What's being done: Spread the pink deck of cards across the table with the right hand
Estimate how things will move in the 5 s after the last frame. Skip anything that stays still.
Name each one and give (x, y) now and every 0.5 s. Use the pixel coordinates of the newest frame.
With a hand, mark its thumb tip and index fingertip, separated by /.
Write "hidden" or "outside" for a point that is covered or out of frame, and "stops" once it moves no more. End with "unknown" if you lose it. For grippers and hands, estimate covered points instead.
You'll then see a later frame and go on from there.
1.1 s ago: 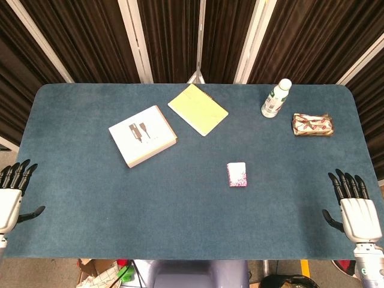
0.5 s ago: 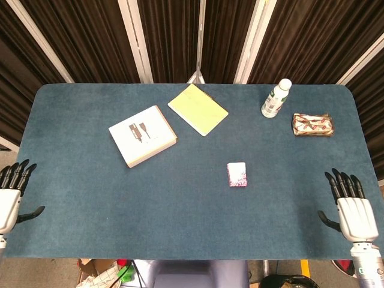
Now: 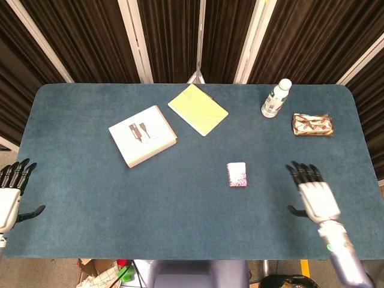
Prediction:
pink patterned card stack: (237, 175) (237, 175) (237, 175) (237, 175) (237, 175) (236, 175) (241, 173) (261, 172) (268, 173) stops
right robot hand: (288, 207)/(286, 166) (257, 197)/(251, 159) (242, 191)/(236, 157) (240, 189)/(235, 159) (238, 188)/(234, 161) (236, 188)/(234, 162) (242, 186)/(240, 159) (261, 186)/(259, 158) (266, 188)/(265, 159) (257, 190)/(254, 158) (244, 191)/(239, 159)

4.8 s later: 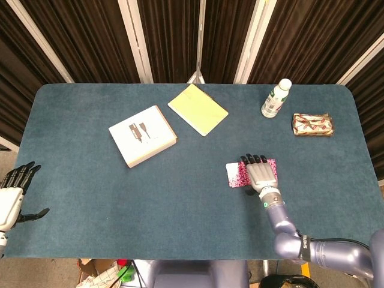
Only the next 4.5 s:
pink patterned card stack: (236, 175) (236, 175) (236, 176) (236, 177) (235, 178) (231, 180) (218, 185) (202, 189) (200, 187) (200, 187)
right robot hand: (246, 191)/(241, 157) (240, 191)/(236, 161) (236, 190)/(232, 161) (235, 191)/(231, 163) (233, 191)/(231, 164) (230, 194)/(227, 166) (219, 199)/(214, 171) (204, 206)/(198, 176) (217, 204)/(209, 170) (238, 200)/(229, 163)

